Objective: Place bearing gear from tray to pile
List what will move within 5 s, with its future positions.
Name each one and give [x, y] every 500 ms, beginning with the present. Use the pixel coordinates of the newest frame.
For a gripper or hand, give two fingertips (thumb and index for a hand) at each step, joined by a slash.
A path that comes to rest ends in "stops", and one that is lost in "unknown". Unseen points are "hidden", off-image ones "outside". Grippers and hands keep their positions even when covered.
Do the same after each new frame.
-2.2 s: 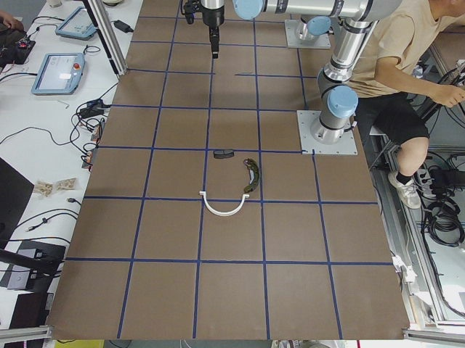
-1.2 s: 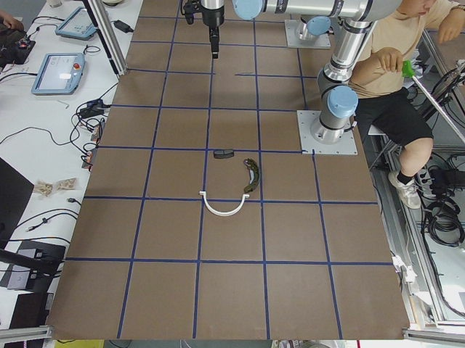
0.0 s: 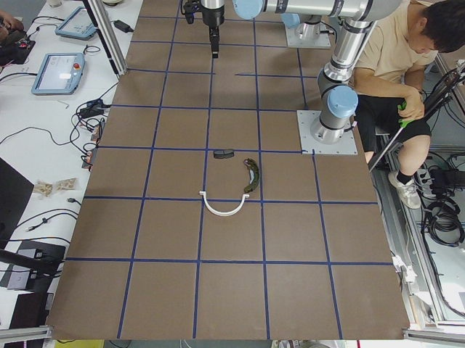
green-handled reacher stick: [387, 147] [386, 139] [386, 131] [393, 136] [395, 138] stops
seated person's left hand (as seen): [406, 106]/[402, 117] [414, 88]/[415, 93] [422, 71]/[428, 71] [416, 70]/[422, 73] [412, 69]/[418, 74] [408, 68]/[416, 74] [412, 73]/[420, 80] [428, 86]/[433, 88] [426, 82]/[431, 84] [424, 78]/[429, 79] [423, 75]/[429, 77]
seated person's right hand (as seen): [403, 108]/[402, 120] [408, 103]/[403, 114] [412, 98]/[404, 109] [413, 104]/[409, 110] [414, 105]/[411, 111] [414, 105]/[411, 111] [413, 110]/[410, 118] stops
robot's right gripper: outside outside outside outside outside outside outside outside outside outside [226, 18]/[227, 15]

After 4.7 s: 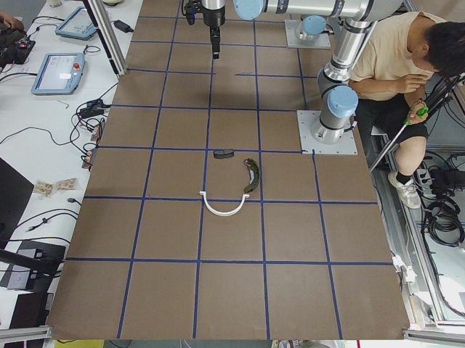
robot's left gripper: [216, 59]/[215, 45] [216, 59]/[215, 45] [217, 59]/[216, 45] [216, 61]/[215, 47] [213, 62]/[212, 48] [211, 60]/[210, 47] [219, 62]/[219, 50] [226, 75]/[226, 64] [227, 79]/[227, 69] [227, 80]/[227, 72] [222, 77]/[222, 75]
robot's right gripper: outside [223, 31]/[224, 29] [221, 52]/[222, 50] [222, 56]/[223, 53] [213, 43]/[218, 34] outside outside outside outside outside outside

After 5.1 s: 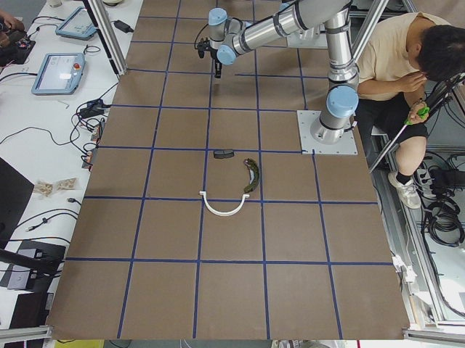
small black bearing gear: [218, 76] [209, 109] [206, 142] [210, 166] stops
seated person's left hand (as seen): [421, 73]/[426, 78] [420, 74]/[426, 78] [422, 75]/[428, 80] [425, 78]/[432, 84] [424, 77]/[431, 83] [423, 76]/[430, 83] [423, 74]/[430, 80] [423, 73]/[429, 77] [423, 72]/[430, 75] [423, 72]/[431, 74] [410, 90]/[416, 93]
robot's left gripper: [219, 78]/[219, 75] [206, 100]/[206, 97] [206, 149]/[207, 145] [212, 169]/[212, 164] [201, 162]/[205, 146] [188, 130]/[192, 115] [190, 108]/[193, 93] [197, 95]/[199, 81] [201, 95]/[203, 81] [204, 88]/[205, 74] [211, 78]/[211, 65]
robot's right gripper: outside outside outside outside outside outside [220, 22]/[221, 19] [215, 55]/[216, 53] [215, 60]/[216, 56] [203, 40]/[207, 31] outside

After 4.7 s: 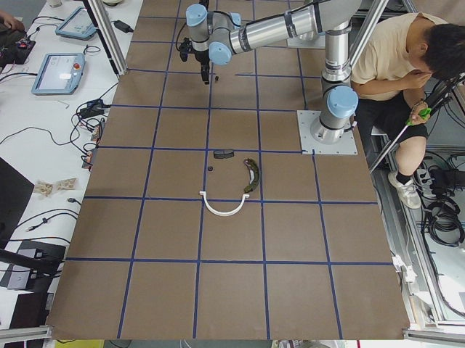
small black bearing gear: [217, 78] [217, 78] [217, 78] [218, 78] [213, 85] [206, 96] [208, 129] [213, 156] [220, 165] [224, 170] [224, 170]
green-handled reacher stick: [395, 141] [395, 140] [395, 139] [392, 140] [387, 138] [380, 134] [377, 136] [376, 141] [378, 149] [378, 155] [376, 159]
seated person's left hand (as seen): [424, 72]/[432, 73] [402, 101]/[406, 105] [380, 130]/[381, 136] [376, 136]/[376, 143] [377, 136]/[377, 143] [378, 137]/[378, 144] [382, 139]/[377, 150] [384, 142]/[377, 155] [383, 145]/[378, 155] [380, 146]/[377, 154] [377, 146]/[374, 154]
seated person's right hand (as seen): [416, 111]/[413, 120] [415, 109]/[412, 118] [415, 107]/[411, 116] [412, 110]/[408, 118] [402, 107]/[398, 115] [389, 101]/[385, 109] [378, 101]/[375, 108] [371, 99]/[369, 105] [371, 92]/[368, 97] [369, 89]/[365, 94] [364, 92]/[360, 97]
far-left bystander's hand: [12, 25]/[20, 30] [12, 25]/[20, 29] [12, 24]/[20, 28] [34, 16]/[42, 15] [33, 15]/[44, 13] [20, 18]/[34, 15] outside outside outside outside outside
robot's left gripper: [208, 83]/[208, 70] [213, 78]/[213, 66] [216, 81]/[217, 70] [218, 81]/[219, 74] [215, 80]/[215, 77] [206, 94]/[207, 91] [205, 129]/[206, 125] [216, 164]/[217, 160] [221, 170]/[222, 164] [213, 165]/[217, 152] [207, 122]/[210, 108]
robot's right gripper: [201, 22]/[205, 13] outside outside outside outside outside outside outside outside outside outside

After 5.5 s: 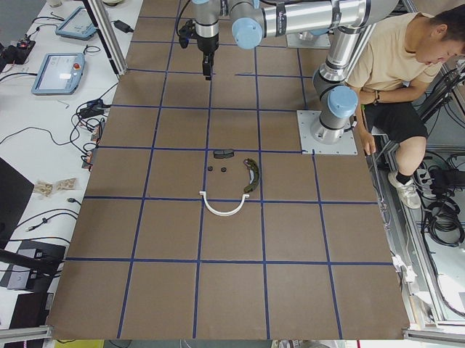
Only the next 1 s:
robot's left gripper: [209, 78]/[211, 65] [218, 57]/[221, 42] [222, 53]/[223, 38]

